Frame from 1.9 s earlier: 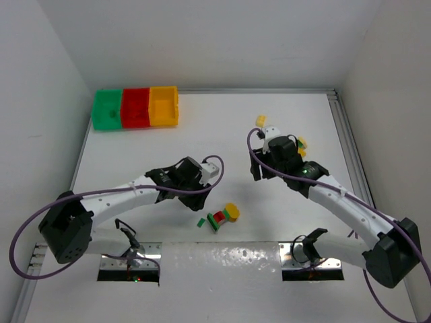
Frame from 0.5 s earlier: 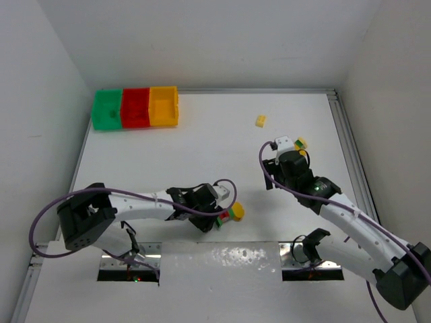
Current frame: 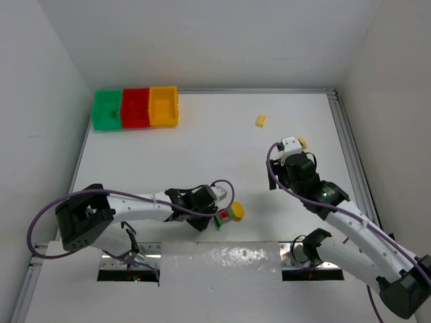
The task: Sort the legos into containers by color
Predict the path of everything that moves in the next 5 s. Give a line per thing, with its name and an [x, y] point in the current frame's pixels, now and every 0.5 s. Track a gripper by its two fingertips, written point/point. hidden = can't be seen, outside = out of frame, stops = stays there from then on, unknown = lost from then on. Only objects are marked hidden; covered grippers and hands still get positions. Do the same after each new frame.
robot's left gripper: [202, 223]/[206, 227] [204, 220]/[207, 223] [190, 185]/[194, 186] [129, 109]/[134, 109] [109, 101]/[113, 100] [107, 107]/[116, 106] [102, 95]/[110, 94] [98, 90]/[109, 88] [106, 107]/[117, 105] [106, 105]/[117, 103] [120, 102]/[131, 101]
robot's right gripper: [269, 175]/[288, 170] [272, 177]/[292, 172] [259, 169]/[277, 163] [235, 150]/[252, 139] [219, 142]/[234, 133] [220, 141]/[235, 133] [226, 137]/[241, 131] [252, 102]/[270, 104] [257, 123]/[271, 126] [259, 122]/[265, 123] [261, 131]/[267, 131]

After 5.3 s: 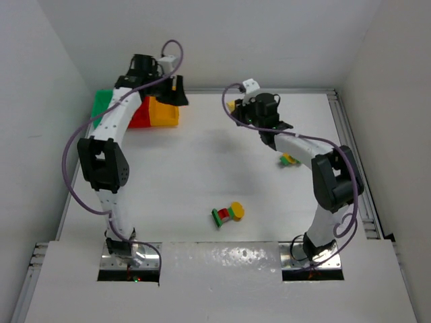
yellow lego brick: [232, 106] [219, 107] [211, 108] [204, 110] [187, 105] [170, 99] [160, 100] [165, 113] stops
robot's left gripper: [175, 100]/[186, 102] [196, 109]/[205, 108] [197, 110]/[204, 109] [198, 115]/[204, 114] [201, 112]/[204, 111] [192, 111]/[195, 110] [158, 91]/[163, 91] [156, 103]/[169, 103] [163, 85]/[175, 89] [210, 159]/[215, 175] [221, 188]/[226, 213]
robot's right gripper: [233, 113]/[238, 111] [201, 119]/[206, 115] [201, 120]/[206, 116] [203, 117]/[208, 114] [201, 118]/[207, 115] [197, 121]/[213, 112] [201, 123]/[218, 114] [208, 127]/[226, 116] [228, 137]/[246, 127] [268, 164]/[291, 159] [280, 171]/[303, 171]

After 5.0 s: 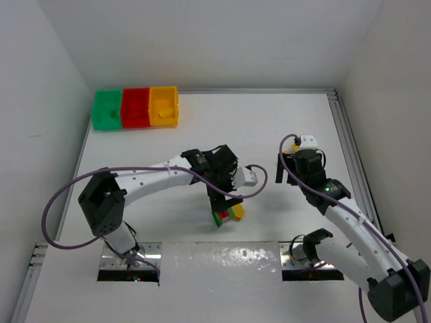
rounded yellow lego: [236, 211] [236, 211] [236, 211] hidden hidden [234, 135] [237, 132] [245, 127] [248, 128] [251, 130] [254, 131]
square green lego brick: [230, 213] hidden hidden hidden hidden hidden hidden [238, 129] [240, 132] [244, 133] [246, 135]
red lego: [224, 215] hidden hidden hidden hidden hidden hidden hidden hidden [208, 180] [206, 180]
long green lego plate: [217, 218] hidden [217, 214] hidden hidden hidden hidden hidden [204, 182] stops
robot's left gripper: [221, 187]/[225, 212] [225, 196]/[229, 222] [222, 206]/[225, 219] [219, 189]/[222, 197] [209, 141]/[213, 150] [211, 138]/[216, 146] [214, 137]/[219, 146] [207, 148]/[211, 155] [208, 171]/[212, 177] [209, 178]/[213, 184] [207, 176]/[212, 182]
robot's right gripper: [279, 171]/[302, 171] [284, 172]/[308, 174] [285, 173]/[308, 175] [271, 174]/[293, 175] [233, 138]/[248, 136] [229, 129]/[237, 125] [225, 135]/[227, 135] [238, 130]/[241, 129] [243, 128]/[247, 128] [249, 131]/[254, 131] [249, 132]/[254, 132]

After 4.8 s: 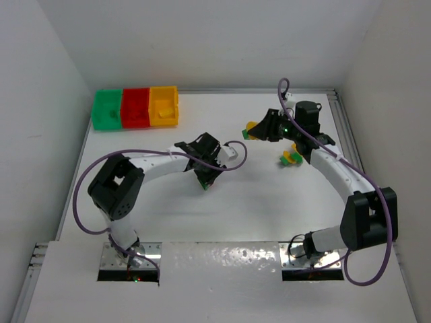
rounded yellow lego: [253, 131] [254, 132] [248, 128] [242, 130] [241, 130] [241, 129] [248, 125] [254, 122] [241, 118] [242, 118] [235, 123]
square green lego brick: [246, 134] [246, 135] [241, 131] hidden hidden hidden hidden hidden hidden [107, 108] [107, 108]
red lego: [207, 181] [205, 180] [198, 184] stops
long green lego plate: [203, 182] [201, 182] [194, 188] stops
robot's left gripper: [208, 176]/[212, 182] [207, 171]/[215, 182] [221, 127]/[231, 148] [229, 124]/[237, 143] [231, 128]/[235, 137] [230, 128]/[234, 136] [213, 136]/[218, 143] [112, 92]/[120, 92] [99, 97]/[107, 95] [104, 96]/[111, 94] [103, 98]/[115, 96]
robot's right gripper: [249, 131]/[254, 131] [250, 133]/[255, 133] [245, 128]/[250, 129] [236, 130]/[240, 130] [234, 129]/[239, 130] [232, 128]/[236, 129] [245, 122]/[250, 123] [250, 122]/[256, 123] [238, 118]/[244, 119] [237, 119]/[244, 119] [237, 122]/[244, 122]

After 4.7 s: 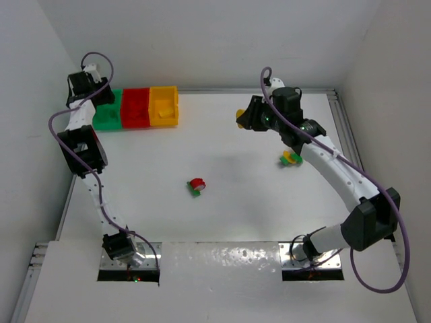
rounded yellow lego: [242, 118] [231, 125] [217, 132] [200, 138] [202, 139] [202, 138] [201, 136] [192, 129] [175, 93] [162, 100] [166, 104]
robot's left gripper: [104, 98]/[114, 96] [109, 93]/[117, 92] [179, 99]/[184, 119] [199, 130]/[197, 149] [201, 130]/[198, 146] [203, 135]/[201, 143] [203, 136]/[202, 144] [199, 138]/[199, 145] [169, 89]/[176, 93] [154, 93]/[162, 95] [147, 89]/[168, 94]
robot's right gripper: [239, 120]/[246, 120] [234, 126]/[241, 125] [215, 134]/[219, 128] [198, 143]/[201, 135] [201, 145]/[203, 137] [201, 143]/[203, 135] [201, 148]/[206, 136] [207, 155]/[217, 137] [223, 153]/[239, 137] [227, 150]/[244, 135] [226, 145]/[246, 130]

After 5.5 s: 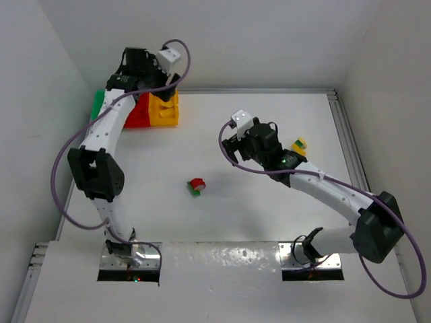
red lego: [197, 184] [197, 184] hidden hidden hidden [202, 159] [199, 120] [200, 122] [199, 122] [199, 120] [188, 107]
long green lego plate: [193, 188] [193, 188] [193, 188] [193, 188] [195, 185] [198, 164] [198, 127] [200, 129] [199, 130] [200, 134] [209, 151]
robot's left gripper: [162, 81]/[177, 94] [201, 173]/[202, 195] [200, 168]/[207, 189] [193, 173]/[199, 192] [197, 185]/[198, 190] [197, 145]/[203, 149] [196, 120]/[204, 120] [199, 121]/[206, 122] [199, 122]/[206, 122] [197, 122]/[204, 123] [191, 105]/[199, 106]
robot's right gripper: [227, 150]/[247, 135] [239, 160]/[259, 146] [247, 161]/[270, 149] [248, 164]/[270, 153] [251, 161]/[273, 149] [246, 159]/[268, 148] [206, 143]/[224, 132] [195, 135]/[211, 127] [199, 131]/[205, 128] [199, 134]/[206, 131] [209, 154]/[215, 151]

